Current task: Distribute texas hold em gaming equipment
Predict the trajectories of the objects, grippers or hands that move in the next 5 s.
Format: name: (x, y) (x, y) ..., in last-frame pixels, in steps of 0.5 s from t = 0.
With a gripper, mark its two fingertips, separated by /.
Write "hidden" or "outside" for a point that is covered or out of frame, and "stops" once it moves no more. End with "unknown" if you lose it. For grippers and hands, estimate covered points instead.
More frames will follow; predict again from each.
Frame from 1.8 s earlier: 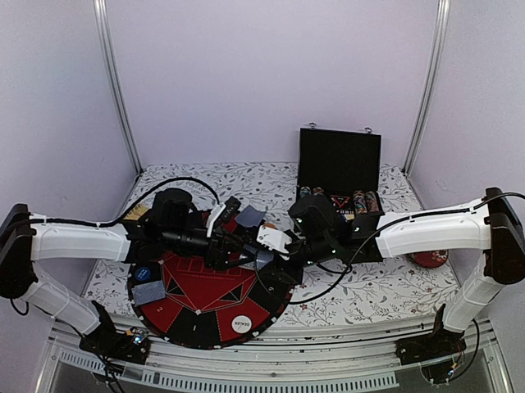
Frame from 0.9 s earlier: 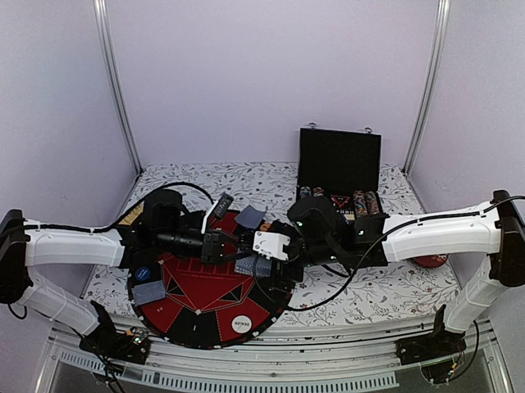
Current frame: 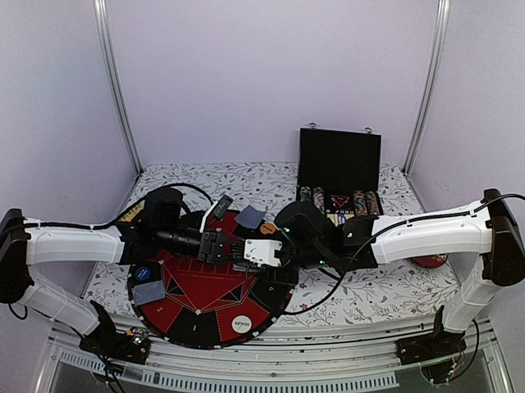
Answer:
ace playing card: (251, 260) (251, 258) (253, 258) (253, 254) (251, 252) (250, 252) (250, 250) (248, 249) stops
left gripper: (249, 246)/(246, 258) (249, 246)/(246, 257) (251, 249)/(248, 255) (250, 247)/(248, 252) (247, 245)/(246, 252) (244, 243)/(242, 252) (241, 242)/(238, 250) (237, 240)/(234, 248) (234, 238)/(230, 245) (231, 238)/(228, 243) (233, 244)/(231, 248)
right gripper: (235, 250)/(254, 271) (235, 248)/(253, 269) (244, 238)/(261, 267) (251, 239)/(269, 271) (244, 244)/(261, 268) (237, 247)/(253, 265) stops

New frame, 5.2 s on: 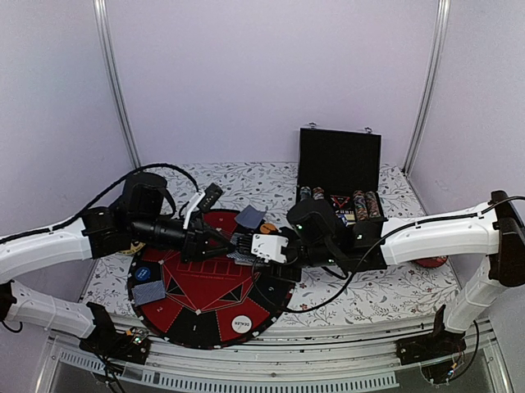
deck of blue-backed cards: (251, 255) (260, 253) (274, 249) (279, 248) (278, 248) (279, 249) (279, 249) (280, 249) (280, 249) (278, 248) (271, 247)
ace playing card: (245, 249) (243, 236) (238, 219) hidden hidden hidden hidden hidden hidden (175, 260) (175, 260)
left gripper: (235, 246)/(232, 251) (230, 236)/(229, 240) (202, 229)/(201, 233) (169, 250)/(168, 254) (165, 269)/(165, 273) (168, 270)/(168, 274) (170, 269)/(170, 273) (169, 269)/(169, 274) (167, 268)/(166, 274) (184, 218)/(168, 236) (220, 200)/(202, 219)
right gripper: (240, 246)/(253, 262) (250, 243)/(262, 259) (265, 239)/(276, 256) (271, 238)/(281, 255) (273, 238)/(283, 255) (274, 238)/(284, 255) (275, 238)/(284, 255) (276, 238)/(285, 255) (276, 238)/(285, 255) (273, 237)/(283, 255) (266, 235)/(276, 254)

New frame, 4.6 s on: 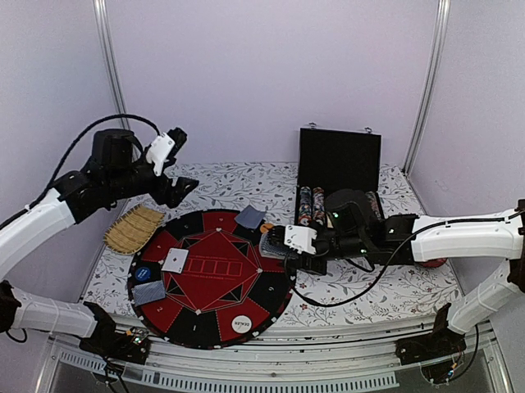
deck of blue-backed cards: (276, 247) (270, 247) (263, 247) (261, 248) (261, 248) (260, 248) (260, 248) (258, 250) (258, 250) (261, 249) (272, 248)
black-suit playing card: (276, 246) (270, 246) (263, 246) (261, 246) (260, 246) (258, 245) (257, 245) (253, 244) (253, 244) (248, 235) (218, 211)
left gripper: (198, 182)/(175, 205) (229, 207)/(213, 224) (260, 232)/(250, 244) (259, 233)/(249, 244) (258, 233)/(248, 243) (257, 233)/(248, 242) (255, 231)/(247, 240) (250, 227)/(244, 234) (250, 234)/(246, 239) (242, 228)/(240, 232) (212, 209)/(209, 215)
right gripper: (272, 237)/(281, 254) (263, 234)/(274, 254) (255, 232)/(267, 254) (254, 233)/(265, 255) (253, 233)/(265, 255) (253, 234)/(265, 255) (253, 235)/(265, 255) (251, 237)/(263, 256) (251, 237)/(263, 256) (254, 237)/(266, 256) (264, 234)/(276, 254)

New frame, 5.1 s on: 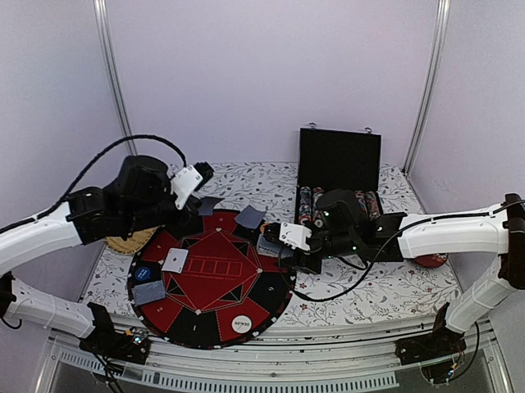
black-suit playing card: (205, 205) hidden hidden hidden hidden hidden (194, 261) stops
red-suit playing card: (275, 246) (276, 244) (278, 243) (278, 242) (279, 242) (279, 242) (279, 242) (276, 239) (269, 242) (265, 243) (262, 241)
left gripper: (201, 205)/(198, 212) (196, 246)/(194, 251) (194, 272)/(193, 276) (194, 274)/(192, 278) (188, 276)/(187, 281) (185, 274)/(182, 280) (188, 269)/(180, 277) (229, 226)/(212, 240) (263, 231)/(250, 243) (262, 231)/(252, 241) (257, 229)/(249, 239)

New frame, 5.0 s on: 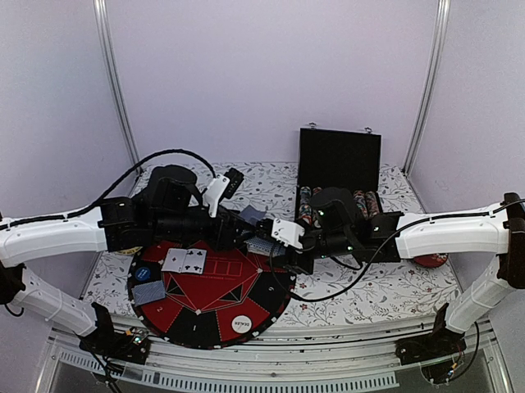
deck of blue-backed cards: (265, 245) (265, 245) (271, 243) (277, 239) (281, 239) stops
red-suit playing card: (262, 241) (254, 235) (219, 196) hidden hidden hidden hidden hidden (214, 263) stops
blue-backed playing card: hidden hidden (272, 241) (277, 237) (281, 237) stops
left gripper: (257, 229)/(249, 239) (247, 224)/(244, 228) (205, 191)/(202, 196) (206, 245)/(203, 249) (208, 267)/(206, 271) (210, 278)/(208, 282) (210, 278)/(208, 282) (209, 278)/(206, 283) (210, 276)/(204, 282) (212, 272)/(197, 281) (207, 191)/(185, 214)
right gripper: (259, 229)/(270, 251) (258, 230)/(270, 251) (264, 229)/(275, 250) (271, 225)/(282, 246) (275, 226)/(285, 246) stops

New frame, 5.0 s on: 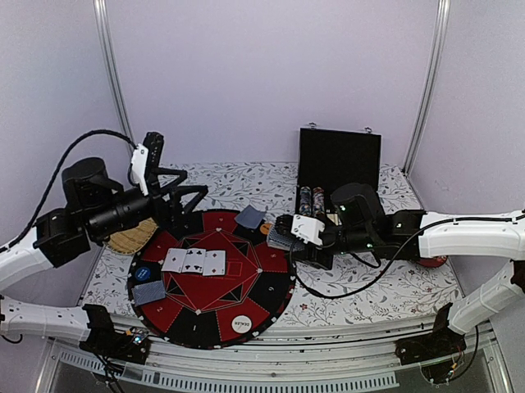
deck of blue-backed cards: (285, 239) (279, 241) (273, 239) (272, 239) (271, 239) (271, 240) (271, 240) (276, 238) (285, 243) (290, 245) (295, 245)
blue-backed playing card: (285, 237) (279, 239) (273, 238) (271, 237) (269, 236) (267, 233) (263, 228) (254, 210) (218, 210) (243, 257) (240, 263)
left gripper: (207, 189)/(185, 213) (261, 231)/(246, 244) (269, 225)/(258, 237) (264, 224)/(255, 234) (261, 224)/(255, 232) (259, 222)/(256, 227) (257, 218)/(253, 222) (242, 204)/(239, 208) (212, 202)/(208, 206) (241, 247)/(238, 250) (240, 252)/(237, 255)
right gripper: (279, 225)/(289, 246) (272, 227)/(283, 247) (266, 225)/(278, 246) (265, 224)/(276, 246) (265, 224)/(276, 246) (264, 225)/(276, 246) (264, 225)/(276, 246) (269, 223)/(281, 244) (277, 230)/(290, 250) (282, 233)/(294, 251) (286, 233)/(299, 251)

